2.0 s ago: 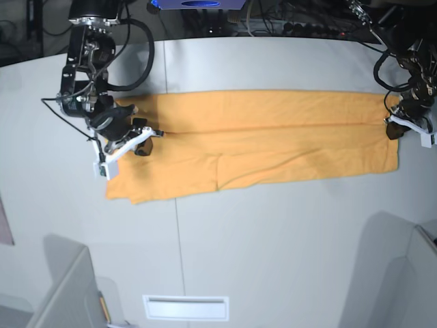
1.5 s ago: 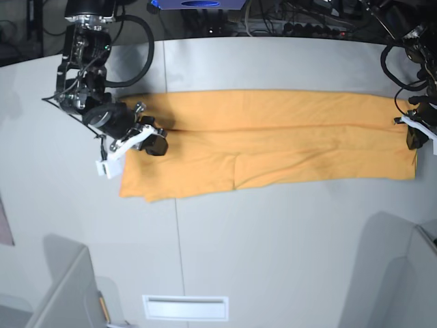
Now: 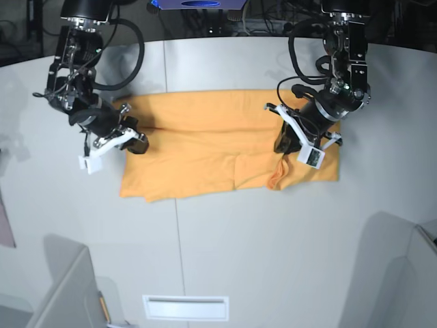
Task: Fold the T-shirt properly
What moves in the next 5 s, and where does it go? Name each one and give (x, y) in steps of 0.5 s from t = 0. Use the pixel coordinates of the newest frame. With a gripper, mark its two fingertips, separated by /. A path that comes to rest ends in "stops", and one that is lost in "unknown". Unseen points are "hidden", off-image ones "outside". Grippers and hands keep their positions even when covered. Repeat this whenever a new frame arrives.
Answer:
mauve cloth: (5, 228) (7, 216) (8, 213) (8, 214) (8, 215) (8, 216) (8, 214) (8, 211) (9, 205) (8, 172) (7, 150)
robot's left gripper: (277, 149)/(274, 148) (258, 148)/(255, 147) (258, 149)/(256, 148) (260, 150)/(251, 146) (232, 143)/(207, 129) (323, 156)/(323, 156) (395, 126)/(395, 126) (374, 132)/(374, 132) (357, 130)/(357, 130) (322, 131)/(322, 131) (318, 132)/(318, 132)
robot's right gripper: (140, 154)/(140, 154) (140, 154)/(140, 154) (140, 154)/(140, 154) (140, 154)/(140, 154) (140, 154)/(140, 154) (133, 172)/(123, 163) (120, 168)/(104, 151) (154, 158)/(139, 149) (142, 156)/(141, 155) (145, 160)/(144, 160) (160, 175)/(159, 175)

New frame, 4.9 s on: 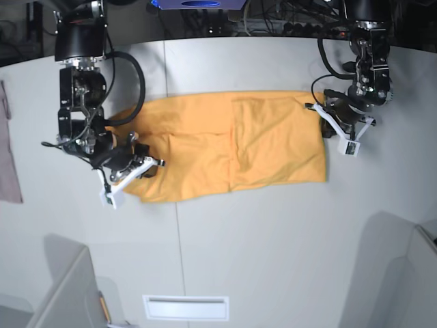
orange T-shirt: (218, 143) (219, 146) (228, 146) (239, 144) stops
mauve cloth: (7, 152) (7, 145) (7, 143) (7, 143) (6, 145) (5, 146) (5, 146) (5, 146) (5, 146) (6, 143) (6, 138)
robot's left gripper: (319, 133)/(318, 133) (293, 129)/(293, 129) (282, 133)/(282, 133) (282, 130)/(281, 130) (285, 130)/(285, 130) (319, 131)/(319, 131) (368, 137)/(368, 137) (378, 128)/(378, 128) stops
robot's right gripper: (152, 174)/(150, 174) (176, 183)/(175, 183) (215, 175)/(213, 175) (242, 172)/(241, 172) (257, 162)/(255, 162) (256, 158)/(254, 158) (306, 138)/(285, 144) (256, 164)/(256, 164) (247, 145)/(247, 145) (279, 178)/(279, 178) (264, 166)/(264, 166)

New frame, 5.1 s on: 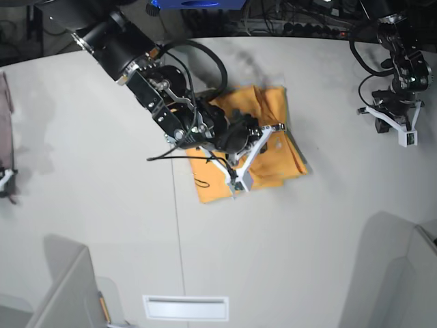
orange T-shirt: (238, 142) (238, 138) (238, 138) (238, 138) (238, 138) (238, 137) (239, 135) (242, 120) (229, 115) (218, 120) (207, 128)
mauve cloth: (6, 137) (6, 133) (6, 124) (6, 118) (6, 116) (6, 114) (6, 113) (6, 113) (5, 116) (8, 109) (13, 101)
robot's left gripper: (377, 130)/(377, 130) (377, 131)/(377, 131) (375, 132)/(375, 132) (331, 130)/(327, 129) (314, 127)/(283, 121) (288, 140)/(258, 138) (274, 137)/(271, 135) (273, 140)/(271, 136) (249, 142)/(249, 138) (226, 153)/(226, 149) (211, 167)/(212, 163)
robot's right gripper: (260, 150)/(260, 150) (274, 98)/(274, 98) (282, 113)/(282, 113) (206, 154)/(206, 154) (207, 149)/(207, 149) (207, 147)/(207, 147) (185, 151)/(185, 151) (135, 143)/(135, 143) (126, 135)/(126, 135) (123, 128)/(123, 128) (138, 114)/(138, 114)

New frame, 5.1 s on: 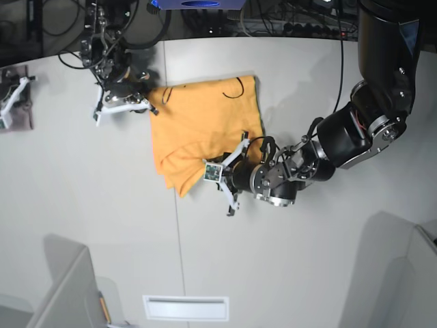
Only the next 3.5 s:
orange T-shirt: (205, 130) (203, 132) (212, 141) stops
mauve cloth: (14, 99) (1, 130) hidden hidden hidden hidden hidden hidden
robot's left gripper: (210, 165)/(211, 161) (203, 171)/(204, 167) (204, 202)/(201, 165) (221, 234)/(210, 209) (290, 170)/(290, 170) (321, 72)/(321, 72) outside outside
robot's right gripper: (139, 111)/(139, 111) (145, 110)/(145, 110) (155, 110)/(155, 110) (135, 111)/(134, 110) (121, 131)/(121, 131) (150, 55)/(150, 56) outside outside

